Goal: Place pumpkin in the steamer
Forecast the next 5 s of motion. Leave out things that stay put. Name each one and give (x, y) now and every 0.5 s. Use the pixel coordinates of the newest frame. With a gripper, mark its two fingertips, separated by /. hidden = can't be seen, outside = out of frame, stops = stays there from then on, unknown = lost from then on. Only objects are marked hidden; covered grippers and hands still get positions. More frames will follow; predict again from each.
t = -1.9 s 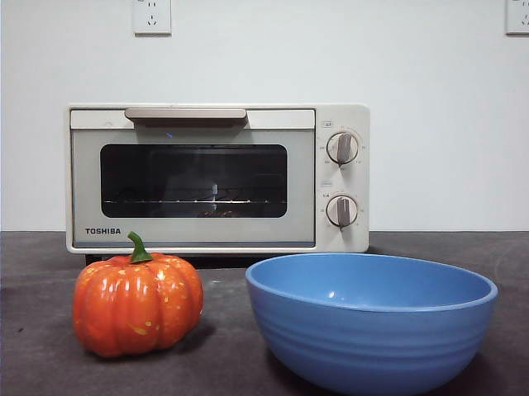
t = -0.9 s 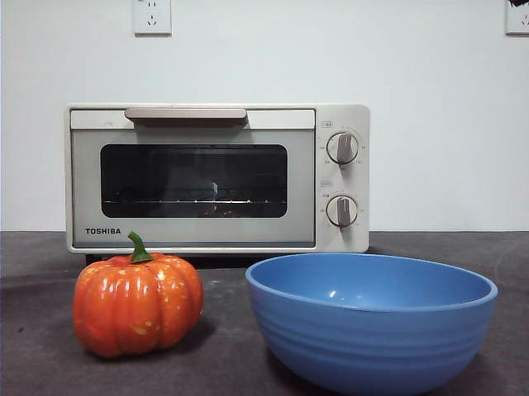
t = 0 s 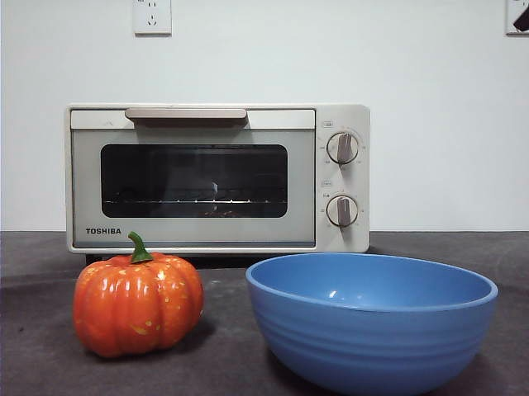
orange pumpkin: (138, 304) (138, 304) (138, 304) (138, 304) (138, 304) (140, 304) (181, 202) (275, 153) (359, 239) (367, 304) (364, 310)
right gripper: (469, 0)/(516, 28) outside (126, 72)/(194, 116) (87, 212)/(175, 217) (72, 289)/(169, 274) (74, 321)/(171, 292) (116, 215)/(214, 204) (217, 161)/(308, 155) (303, 260)/(385, 229) (312, 330)/(390, 284) (286, 216)/(354, 208)

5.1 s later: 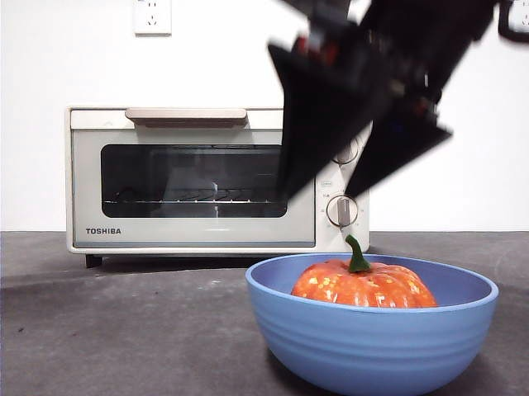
toaster oven door: (193, 177) (193, 177) (193, 177) (193, 177) (193, 177) (193, 177) (193, 177) (192, 178) (187, 179) (175, 205) (166, 256)
left gripper: outside outside outside outside (130, 46)/(134, 41) (160, 94)/(164, 89) (170, 109)/(173, 105) (175, 112)/(179, 108) (180, 121)/(184, 116) (143, 197)/(150, 191) (110, 220)/(119, 215)
right gripper: (283, 199)/(349, 196) (371, 60)/(428, 103) (442, 0)/(480, 72) stops

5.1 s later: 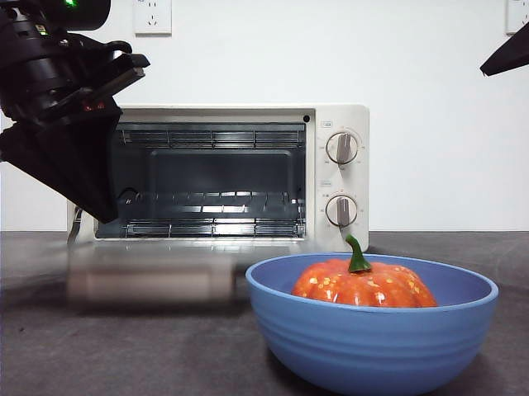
orange pumpkin: (364, 310) (364, 310) (364, 310) (364, 310) (364, 310) (359, 311) (365, 309) (265, 194) (208, 159) (211, 168) (225, 171)
blue bowl: (372, 322) (372, 322) (372, 322) (372, 322) (372, 322) (369, 323) (378, 324) (270, 205) (209, 167) (209, 176) (222, 178)
left gripper: (106, 222)/(116, 217) (97, 181)/(105, 176) (53, 42)/(61, 35) outside outside outside outside outside outside outside outside
right gripper: (443, 0)/(483, 72) (437, 13)/(492, 86) (432, 70)/(493, 133) (431, 151)/(495, 202) (424, 246)/(477, 267) (427, 312)/(470, 301) (440, 323)/(467, 305) (341, 204)/(352, 201) (274, 167)/(278, 171) (264, 176)/(268, 183) (271, 179)/(275, 187)

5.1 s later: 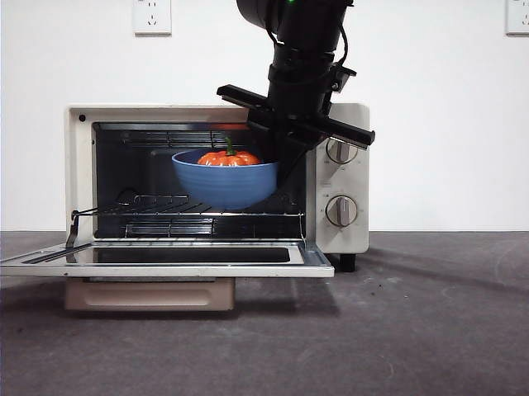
toaster oven door: (165, 263) (165, 263) (165, 263) (165, 263) (165, 263) (165, 263) (165, 263) (165, 263) (165, 263) (165, 263) (167, 250)
left gripper: outside outside outside outside outside outside outside outside outside (1, 281)/(5, 276) (14, 272)/(18, 266)
right gripper: (273, 180)/(277, 187) (265, 175)/(284, 185) (271, 92)/(293, 103) (277, 10)/(300, 21) outside outside outside outside outside outside outside

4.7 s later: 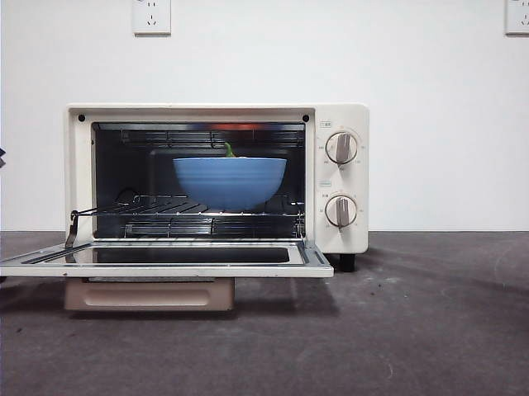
orange pumpkin: (231, 177) (233, 172) (235, 167) hidden hidden hidden hidden hidden hidden hidden hidden
blue bowl: (231, 182) (233, 176) (235, 171) (236, 167) (236, 172) stops
toaster oven door: (165, 263) (168, 242) (173, 216) (187, 177) (191, 177) stops
left gripper: (1, 281)/(5, 276) (22, 266)/(27, 259) (44, 240)/(48, 233) (62, 181)/(64, 175) (65, 143)/(67, 138) (62, 91)/(65, 85) (54, 40)/(57, 33) outside outside outside outside

